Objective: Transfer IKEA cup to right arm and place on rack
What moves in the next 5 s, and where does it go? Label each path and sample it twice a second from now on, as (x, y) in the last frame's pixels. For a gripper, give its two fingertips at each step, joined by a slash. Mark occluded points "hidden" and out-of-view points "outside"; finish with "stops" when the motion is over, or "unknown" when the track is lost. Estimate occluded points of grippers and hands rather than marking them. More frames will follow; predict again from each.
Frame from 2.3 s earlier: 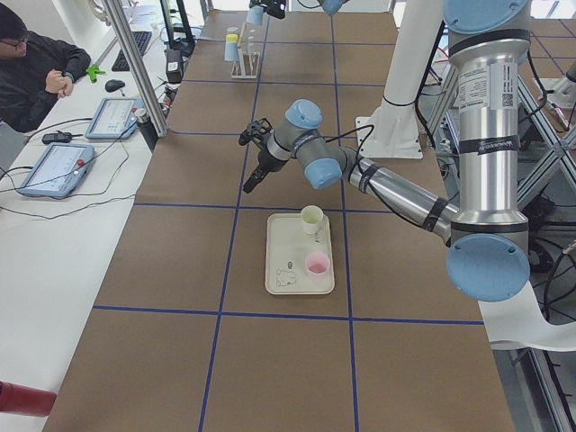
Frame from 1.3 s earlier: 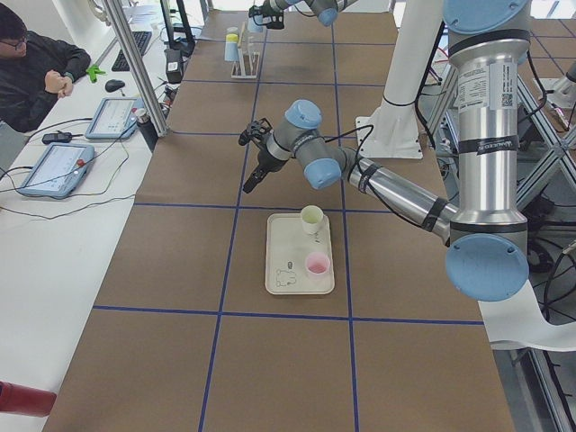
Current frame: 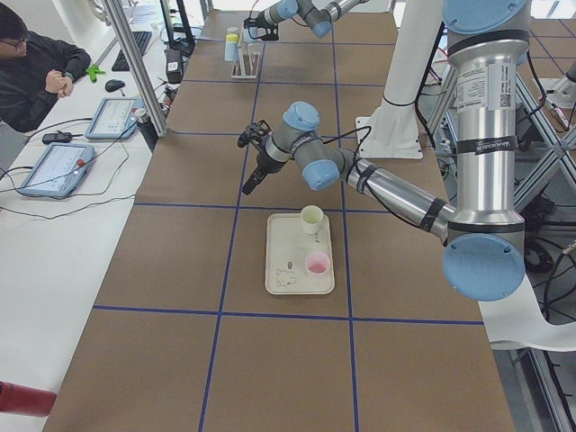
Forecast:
light blue cup: (250, 34) (251, 37) (251, 40) (252, 45) stops
robot's left gripper: (245, 192)/(260, 176) (245, 192)/(260, 175) (245, 191)/(260, 175) (245, 191)/(260, 175) (245, 194)/(259, 177) (243, 204)/(259, 187) (265, 212)/(281, 194) (293, 219)/(306, 200) (299, 229)/(312, 210) (299, 230)/(310, 214) (300, 227)/(306, 219)
robot's right gripper: (256, 28)/(246, 27) (256, 28)/(246, 28) (256, 29)/(246, 29) (258, 29)/(245, 29) (258, 36)/(244, 31) (263, 52)/(248, 41) (274, 64)/(261, 53) (287, 73)/(273, 65) stops

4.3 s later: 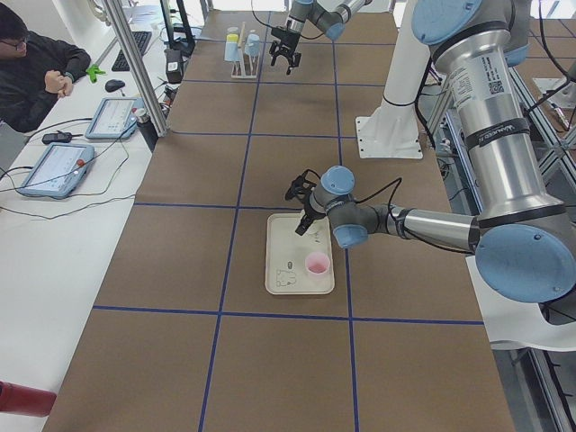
pale yellow cup: (311, 220) (311, 220) (310, 220) (309, 215) (301, 181) (293, 148) (293, 125) (298, 111) (304, 96) (307, 94) (309, 95)
robot's left gripper: (299, 230)/(311, 212) (300, 229)/(308, 217) (302, 226)/(304, 221) (303, 223)/(303, 222) (299, 210)/(299, 210) (287, 172)/(287, 172) (288, 120)/(288, 120) (298, 104)/(298, 103) (306, 103)/(306, 102) (310, 104)/(310, 104) (312, 107)/(312, 107)
robot's right gripper: (288, 74)/(273, 66) (288, 74)/(273, 66) (288, 74)/(273, 66) (288, 74)/(273, 66) (288, 75)/(274, 67) (295, 81)/(279, 75) (308, 96)/(290, 91) (318, 106)/(298, 101) (323, 105)/(303, 101) stops

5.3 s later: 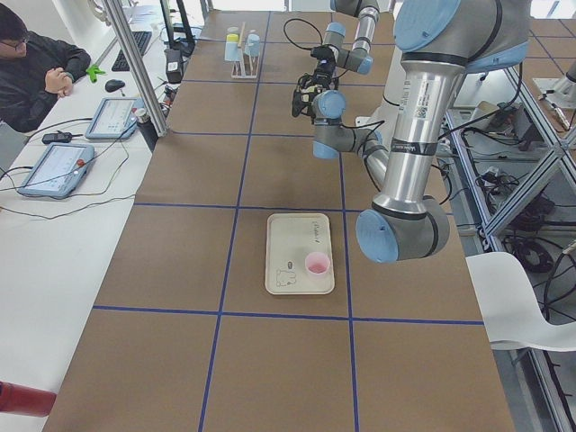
pale yellow cup: (309, 95) (307, 95) (305, 95) (293, 94) (279, 81) (264, 68) (257, 54) (256, 39) (254, 29) (253, 32) (252, 35)
robot's left gripper: (313, 107)/(313, 107) (313, 107)/(313, 106) (307, 116)/(309, 100) (290, 152)/(298, 129) (276, 184)/(290, 162) (274, 188)/(289, 168) stops
robot's right gripper: (325, 102)/(305, 99) (323, 102)/(307, 100) (317, 101)/(303, 98) (301, 105)/(288, 99) (282, 91)/(271, 82) (268, 74)/(257, 65) (261, 53)/(250, 44) (258, 29)/(246, 23) (261, 25)/(249, 22) (261, 28)/(249, 26) (261, 30)/(249, 28)

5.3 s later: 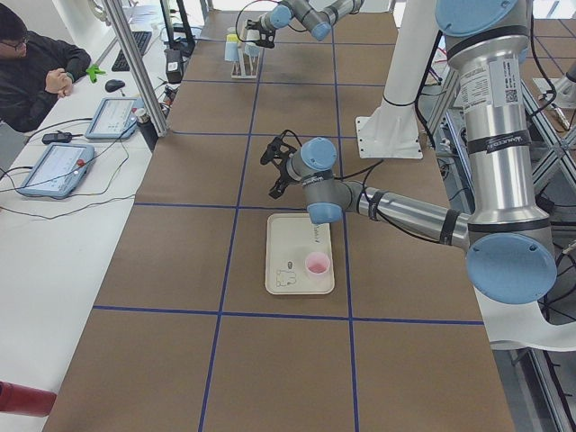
pale yellow cup: (251, 37) (250, 40) (249, 43) (251, 48) stops
robot's left gripper: (273, 191)/(287, 169) (273, 191)/(287, 169) (273, 191)/(287, 170) (273, 193)/(287, 172) (273, 194)/(287, 172) (273, 194)/(287, 172) (273, 207)/(287, 186) (283, 246)/(296, 224) (291, 272)/(304, 250) (298, 279)/(311, 258) (303, 276)/(312, 262)
robot's right gripper: (261, 31)/(249, 29) (261, 33)/(249, 31) (259, 36)/(247, 34) (259, 42)/(248, 40) (261, 45)/(249, 44) (262, 45)/(247, 43) (263, 49)/(247, 42) (269, 61)/(254, 50) (275, 63)/(260, 51) (282, 64)/(267, 55) (284, 66)/(270, 57)

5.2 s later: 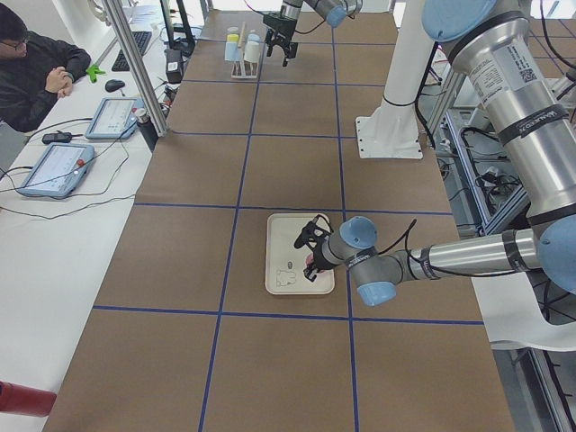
pink cup: (317, 266) (310, 251) (303, 226) (294, 174) (286, 122) (285, 103) (288, 98) (290, 96) (292, 98) stops
robot's left gripper: (305, 273)/(310, 265) (310, 262)/(311, 261) (292, 238)/(293, 238) (279, 183)/(279, 182) (281, 130)/(281, 130) (287, 106)/(287, 106) (290, 104)/(290, 104) (290, 107)/(290, 106) (293, 110)/(293, 109) stops
robot's right gripper: (284, 66)/(270, 57) (285, 68)/(270, 59) (287, 73)/(272, 65) (289, 86)/(273, 79) (296, 102)/(278, 98) (304, 108)/(285, 105) (308, 106)/(289, 103) stops

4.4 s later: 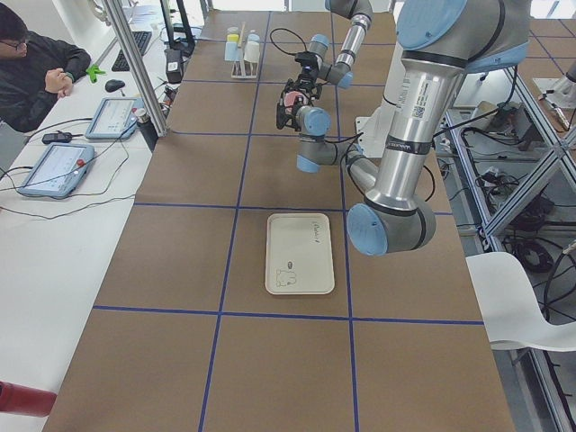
pink cup: (293, 100) (293, 100) (293, 100) (292, 100) (285, 90) (276, 71) (267, 52) (265, 39) (262, 26) (260, 15) (255, 18)
robot's left gripper: (294, 112)/(294, 111) (294, 112)/(294, 111) (294, 112)/(294, 111) (292, 118)/(293, 104) (281, 151)/(287, 128) (264, 193)/(277, 171) (249, 233)/(268, 212) (250, 241)/(270, 220) stops
robot's right gripper: (308, 105)/(289, 102) (308, 104)/(289, 102) (307, 104)/(291, 102) (305, 104)/(290, 102) (287, 104)/(274, 100) (269, 89)/(258, 82) (277, 53)/(265, 45) (284, 22)/(272, 16) (280, 9)/(269, 7) (266, 10)/(255, 9) (262, 14)/(251, 12)

